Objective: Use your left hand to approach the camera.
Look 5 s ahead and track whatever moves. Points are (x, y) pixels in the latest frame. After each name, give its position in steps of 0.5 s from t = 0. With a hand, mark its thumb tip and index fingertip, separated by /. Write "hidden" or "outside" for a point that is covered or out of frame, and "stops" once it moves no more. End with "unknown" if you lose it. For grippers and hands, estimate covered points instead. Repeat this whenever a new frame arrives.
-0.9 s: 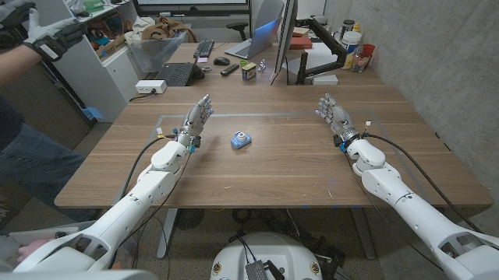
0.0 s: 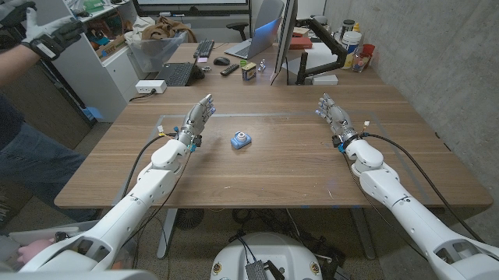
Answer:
left robot hand: (211, 100)/(211, 95) (211, 100)/(210, 95) (210, 100)/(209, 96) (208, 99)/(207, 96) (210, 98)/(207, 95) (212, 97)/(208, 93) (215, 96)/(211, 91) (217, 95)/(213, 89) (220, 96)/(215, 89) (223, 97)/(217, 88) (225, 99)/(219, 87)
gloved human hand on the left: (13, 5)/(34, 4) (13, 5)/(34, 4) (11, 4)/(32, 2) (9, 2)/(29, 1) (7, 2)/(28, 1) (5, 2)/(27, 1) (4, 2)/(25, 0) outside outside outside outside
gloved human hand on the right: (30, 9)/(73, 17) (29, 7)/(71, 14) (29, 7)/(71, 14) (30, 6)/(71, 13) (29, 6)/(71, 13) (28, 5)/(70, 12) (27, 4)/(69, 11) stops

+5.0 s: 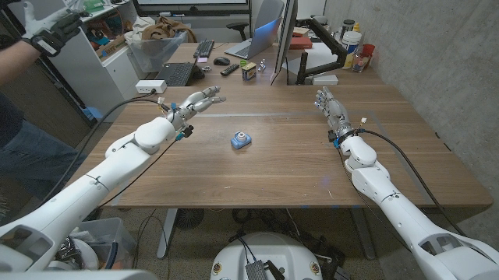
left robot hand: (225, 99)/(219, 87) (229, 99)/(223, 85) (234, 99)/(229, 84) (239, 102)/(234, 85) (243, 105)/(239, 87) (246, 110)/(244, 91) (249, 116)/(248, 96) (252, 122)/(251, 102) (253, 127)/(254, 108) (253, 131)/(254, 113) (252, 134)/(254, 116)
gloved human hand on the left: outside outside outside outside (2, 14)/(19, 0) (3, 18)/(24, 2) (5, 23)/(26, 6) (7, 27)/(28, 12) (9, 32)/(29, 16) (11, 35)/(30, 20) (12, 38)/(32, 24)

